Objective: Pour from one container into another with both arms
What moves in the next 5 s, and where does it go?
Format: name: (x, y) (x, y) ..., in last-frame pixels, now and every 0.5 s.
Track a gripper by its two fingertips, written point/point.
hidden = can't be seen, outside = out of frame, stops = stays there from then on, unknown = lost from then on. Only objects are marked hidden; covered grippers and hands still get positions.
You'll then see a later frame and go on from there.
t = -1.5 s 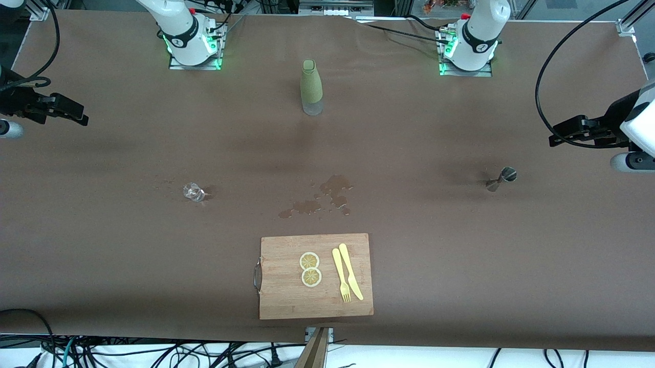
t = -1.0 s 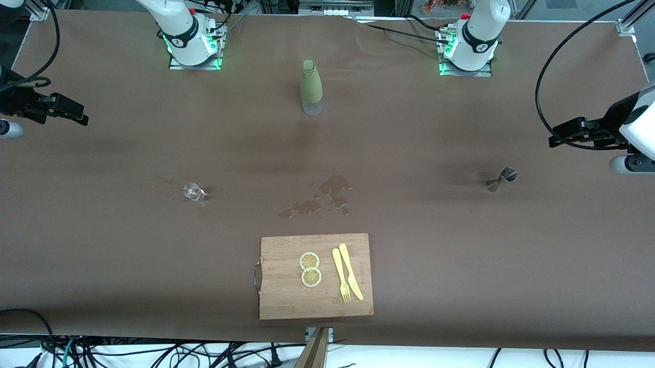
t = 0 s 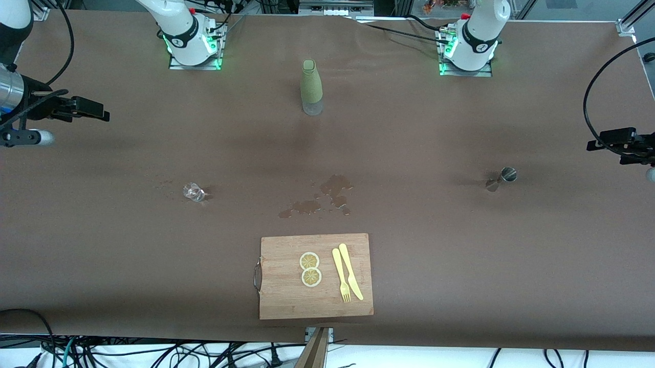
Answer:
robot's left gripper: (588, 147)/(619, 159) (605, 134)/(621, 154) (584, 128)/(581, 153) (556, 144)/(554, 172) (535, 155)/(534, 182) (519, 161)/(519, 188) (509, 166)/(510, 192) (501, 169)/(501, 194) (499, 169)/(498, 194) (496, 173)/(495, 189) (495, 177)/(495, 183)
robot's right gripper: (71, 118)/(106, 117) (87, 132)/(111, 114) (102, 151)/(108, 124) (135, 181)/(135, 152) (171, 198)/(172, 171) (188, 206)/(191, 180) (203, 206)/(204, 182) (209, 197)/(209, 190) (209, 193)/(209, 190) (221, 197)/(221, 193) (225, 197)/(224, 193)

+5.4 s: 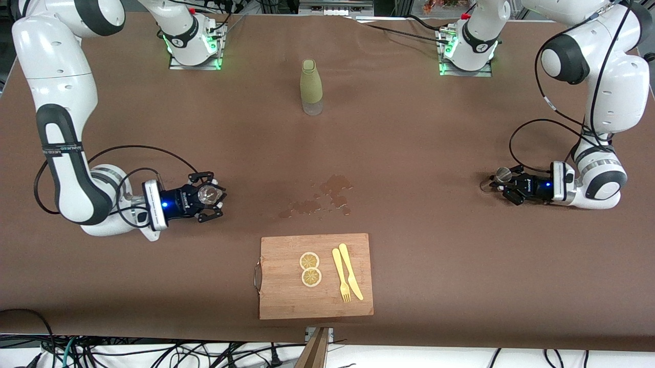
small clear glass: (209, 194) (235, 189) (264, 193) (287, 192) (299, 192) (301, 192) (302, 193) (306, 192) (310, 191) (310, 192) (306, 195)
metal jigger: (495, 181) (457, 193) (389, 201) (352, 200) (331, 199) (326, 198) stops
robot's left gripper: (490, 178)/(490, 184) (454, 192)/(454, 198) (386, 199)/(385, 205) (343, 198)/(342, 204) (327, 194)/(326, 200) (322, 192)/(321, 199) stops
robot's right gripper: (232, 192)/(231, 188) (256, 185)/(255, 181) (285, 193)/(285, 189) (309, 194)/(309, 190) (319, 193)/(319, 189) (315, 195)/(315, 191) (312, 196)/(312, 192) (314, 196)/(314, 192) (315, 194)/(315, 190) (317, 195)/(317, 191) (319, 198)/(319, 194)

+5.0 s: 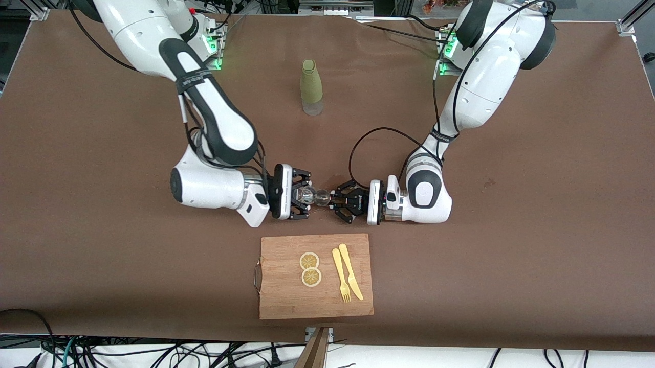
small clear glass: (305, 195) (260, 197) (196, 192) (188, 189) stops
metal jigger: (322, 199) (346, 208) (408, 209) (463, 197) (509, 185) (515, 177) stops
robot's left gripper: (322, 196)/(321, 202) (343, 206)/(343, 213) (406, 207)/(405, 214) (464, 195)/(464, 201) (504, 184)/(504, 190) (509, 174)/(509, 180) (505, 173)/(505, 179) (505, 173)/(505, 185) (530, 175)/(527, 203) (555, 169)/(550, 198) (560, 159)/(562, 186)
robot's right gripper: (318, 198)/(318, 194) (275, 199)/(275, 194) (216, 192)/(215, 188) (202, 189)/(202, 185) (204, 187)/(204, 183) (205, 189)/(204, 180) (197, 198)/(194, 173) (174, 197)/(172, 172) (135, 187)/(131, 159) (99, 170)/(97, 141) (81, 151)/(90, 124)

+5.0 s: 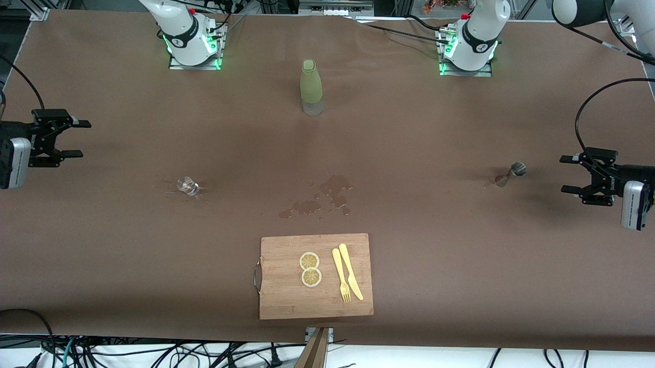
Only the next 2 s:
robot's left gripper: (560, 160)/(562, 187) (549, 147)/(564, 168) (572, 147)/(600, 171) (571, 145)/(613, 148) (569, 129)/(611, 129)
robot's right gripper: (82, 153)/(90, 126) (73, 133)/(97, 113) (72, 110)/(108, 103) (69, 117)/(108, 116) (62, 120)/(102, 120)

